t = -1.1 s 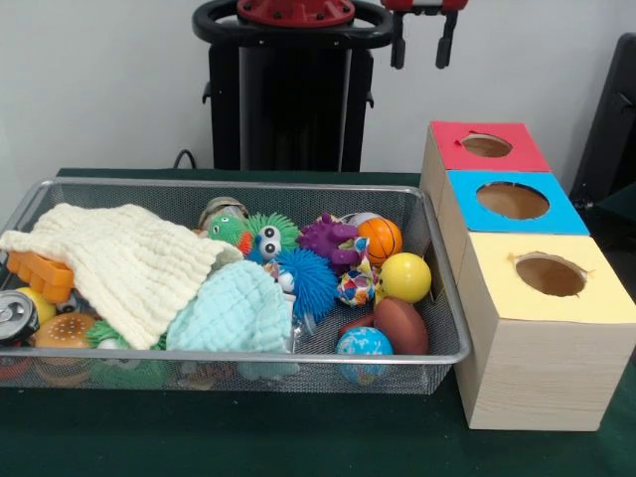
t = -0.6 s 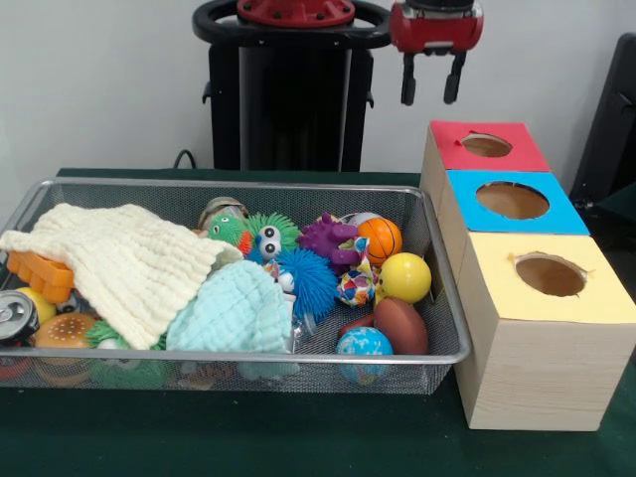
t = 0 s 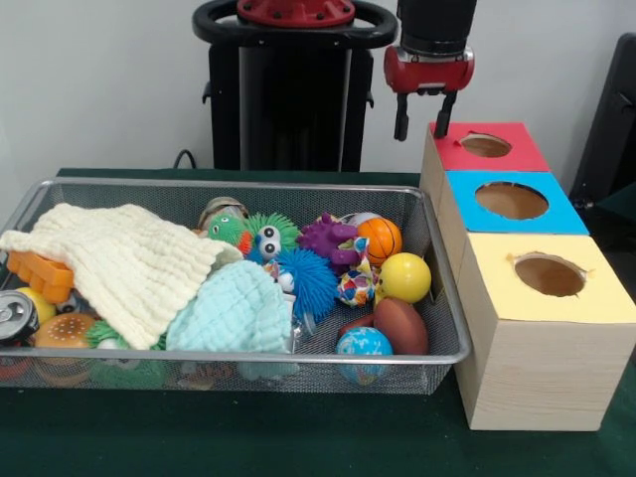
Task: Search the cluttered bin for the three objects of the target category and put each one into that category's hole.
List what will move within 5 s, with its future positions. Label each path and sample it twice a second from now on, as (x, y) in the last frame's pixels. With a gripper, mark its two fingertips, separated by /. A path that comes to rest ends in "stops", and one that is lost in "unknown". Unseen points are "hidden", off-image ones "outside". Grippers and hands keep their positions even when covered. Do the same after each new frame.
gripper: (430, 135)/(402, 137) (430, 135)/(402, 136) (429, 130)/(400, 132) (415, 101)/(385, 102) (414, 99)/(382, 100) (417, 128)/(384, 128) (418, 144)/(384, 144) (394, 144)/(358, 142) (327, 146)/(290, 142) (324, 158)/(289, 155) (346, 165)/(312, 163)

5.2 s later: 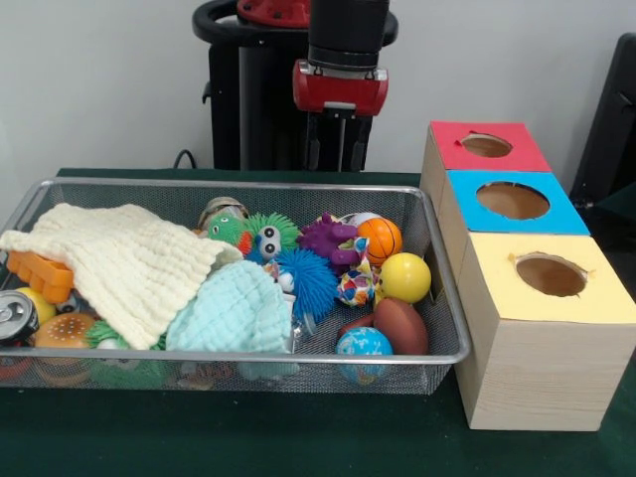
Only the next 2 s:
gripper: (347, 166)/(314, 164) (348, 171)/(314, 170) (353, 172)/(319, 171) (340, 174)/(305, 171) (338, 177)/(304, 175)

